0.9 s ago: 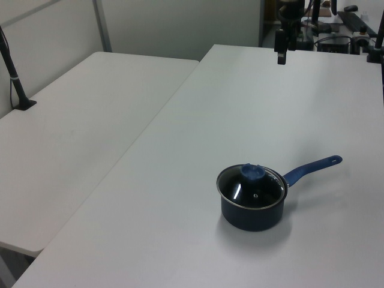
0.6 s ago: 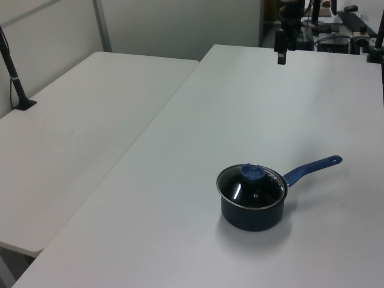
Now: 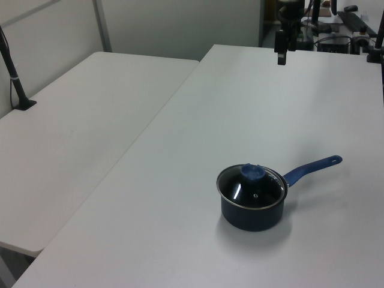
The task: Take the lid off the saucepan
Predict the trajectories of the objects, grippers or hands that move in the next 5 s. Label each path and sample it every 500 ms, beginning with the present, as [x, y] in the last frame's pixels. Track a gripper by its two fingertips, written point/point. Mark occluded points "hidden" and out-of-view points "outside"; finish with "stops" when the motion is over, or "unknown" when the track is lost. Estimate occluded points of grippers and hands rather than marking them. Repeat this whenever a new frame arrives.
glass lid with blue knob: [252, 186] [252, 186] [252, 186] [252, 186] [252, 186] [252, 187] [252, 187] [252, 187] [255, 167] [261, 128] [274, 125]
gripper: [292, 52]/[282, 65] [288, 58]/[280, 72] [282, 79]/[280, 94] [267, 120]/[270, 139] [252, 161]/[252, 183] [249, 168]/[248, 187] [249, 165]/[248, 187] [253, 168]/[251, 188] [254, 163]/[253, 177] [261, 110]/[257, 120] [280, 112]/[276, 122]

